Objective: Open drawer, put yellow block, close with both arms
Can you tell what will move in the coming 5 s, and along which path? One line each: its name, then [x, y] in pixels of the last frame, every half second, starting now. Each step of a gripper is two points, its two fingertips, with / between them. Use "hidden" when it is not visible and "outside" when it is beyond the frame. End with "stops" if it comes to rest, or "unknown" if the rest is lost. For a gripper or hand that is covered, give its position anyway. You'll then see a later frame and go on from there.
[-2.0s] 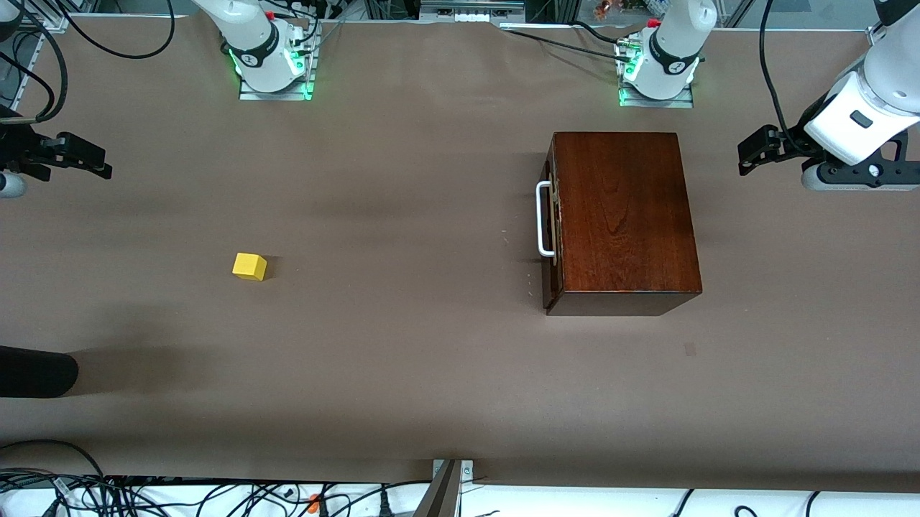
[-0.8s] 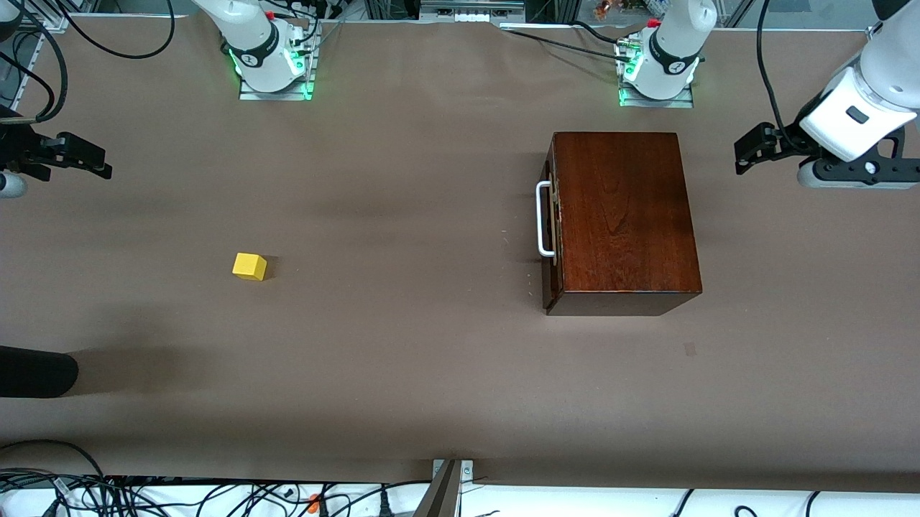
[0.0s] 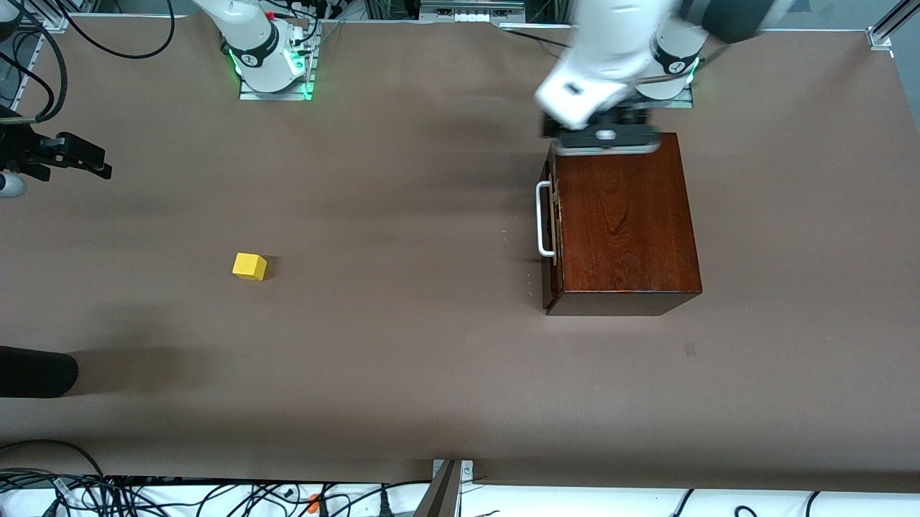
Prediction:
wooden drawer with white handle: [611, 220] [611, 220] [611, 220] [611, 220] [611, 220] [611, 220] [600, 220] [590, 220] [578, 220] [563, 220] [548, 220]
robot's left gripper: [563, 145]/[618, 143] [490, 176]/[535, 172] [493, 205]/[535, 203] [500, 212]/[541, 210] [504, 218]/[543, 216] [501, 220]/[540, 218] [491, 219]/[530, 217] [480, 219]/[519, 217] [468, 219]/[507, 216] [455, 219]/[494, 217] [437, 216]/[475, 213]

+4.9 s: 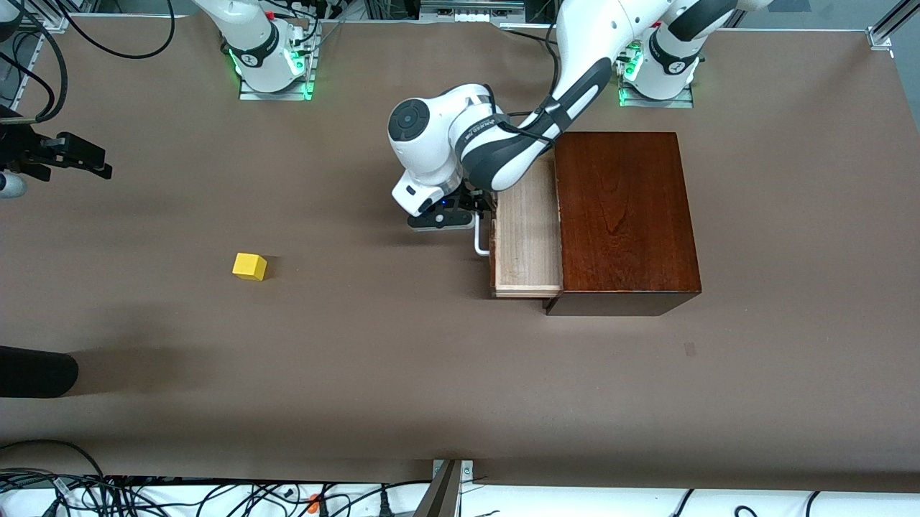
yellow block: [250, 266] [250, 266] [250, 266] [250, 266] [250, 266] [250, 266] [247, 268] [248, 270] [326, 246] [405, 222] [479, 200]
robot's left gripper: [440, 217]/[479, 214] [424, 211]/[463, 209] [412, 204]/[455, 201] [476, 191]/[527, 184] [552, 201]/[605, 190] [660, 189]/[717, 187] [738, 178]/[798, 180] [751, 182]/[811, 186] stops
robot's right gripper: [51, 175]/[107, 173] [51, 175]/[107, 173] [53, 176]/[109, 174] [105, 210]/[155, 205] [168, 262]/[212, 260] [215, 272]/[254, 271] [230, 268]/[260, 268] [232, 273]/[255, 273] [257, 265]/[281, 269] [388, 216]/[411, 226] [477, 187]/[489, 208]

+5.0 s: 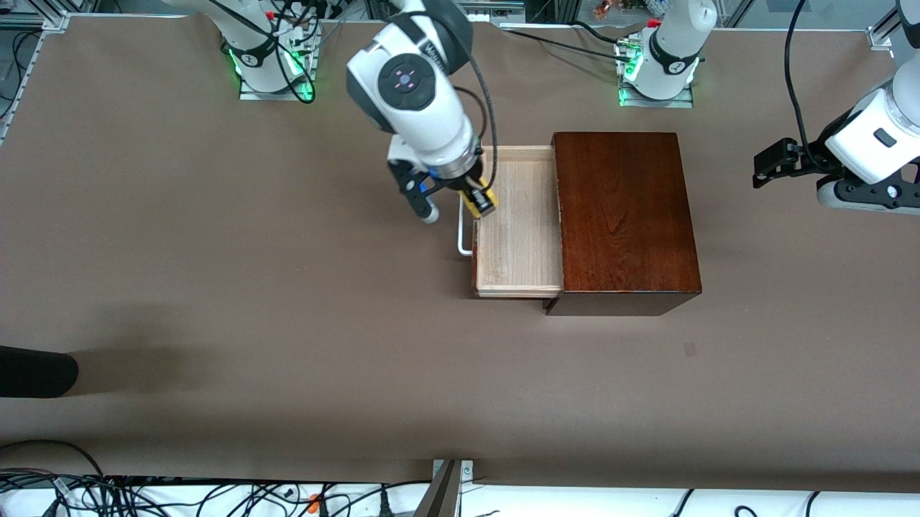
yellow block: [479, 200] [487, 202] [495, 203] [503, 205] stops
robot's left gripper: [756, 182]/[816, 188] [756, 182]/[816, 188] [755, 182]/[815, 188] [751, 181]/[810, 188] [751, 181]/[810, 188] [750, 181]/[809, 188] [702, 174]/[760, 187] [587, 132]/[639, 158] [472, 109]/[502, 147] [462, 137]/[461, 180] [462, 173]/[456, 212]
robot's right gripper: [473, 188]/[486, 209] [507, 178]/[512, 201] [507, 191]/[511, 213] [504, 192]/[507, 215] [492, 183]/[499, 222] [417, 179]/[438, 221] [304, 217]/[342, 247] [164, 244]/[214, 254] [59, 200]/[112, 198] [57, 173]/[112, 169] [56, 163]/[112, 162]

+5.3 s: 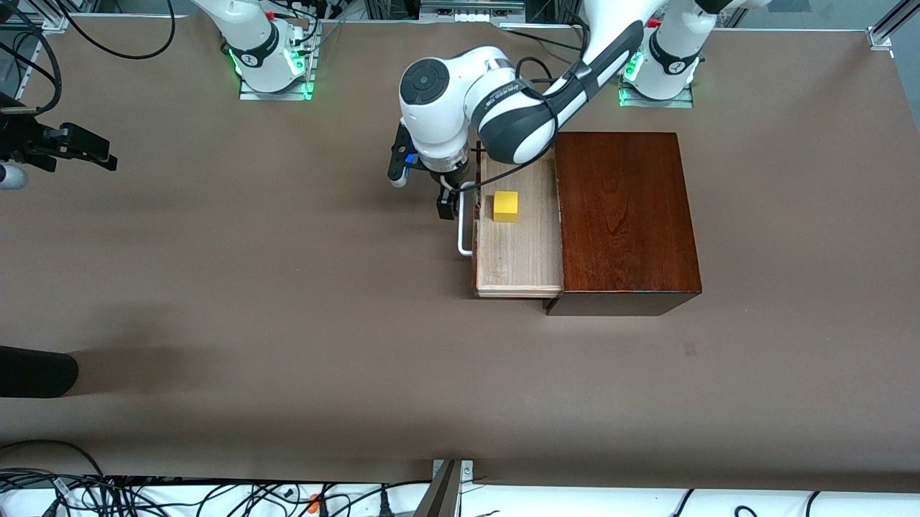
yellow block: [505, 205] [505, 205] [505, 205] [516, 205] [542, 207] [555, 207] hidden hidden hidden hidden hidden
wooden drawer with white handle: [533, 220] [533, 220] [533, 220] [545, 220] [572, 220] [592, 220] [609, 220] stops
robot's left gripper: [460, 177]/[453, 215] [462, 188]/[453, 224] [471, 192]/[464, 229] [481, 191]/[477, 229] [510, 193]/[509, 233] [530, 198]/[531, 238] [548, 198]/[553, 239] [529, 193]/[544, 231] [489, 178]/[524, 205] [552, 179]/[603, 200] [641, 178]/[704, 190]

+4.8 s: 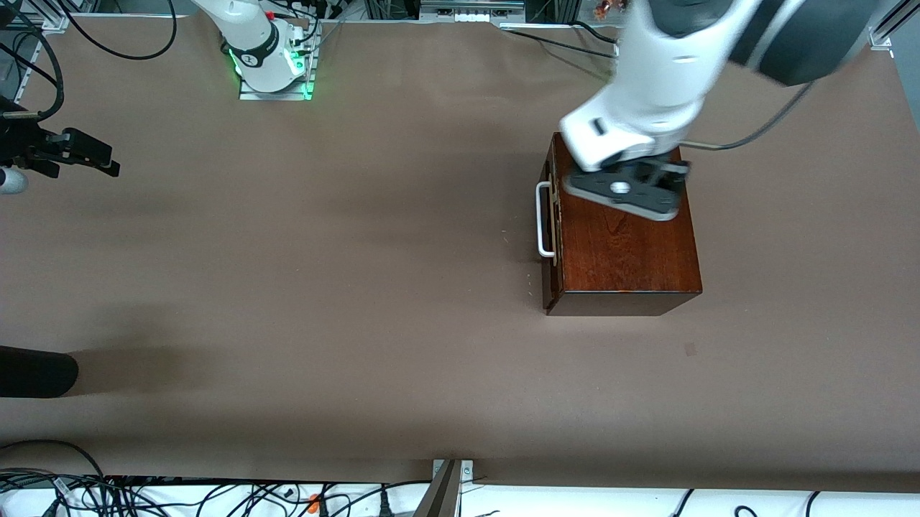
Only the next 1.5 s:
robot's left gripper: [593, 182]/[652, 199] [694, 181]/[757, 187] [754, 170]/[816, 170] [760, 158]/[821, 159]

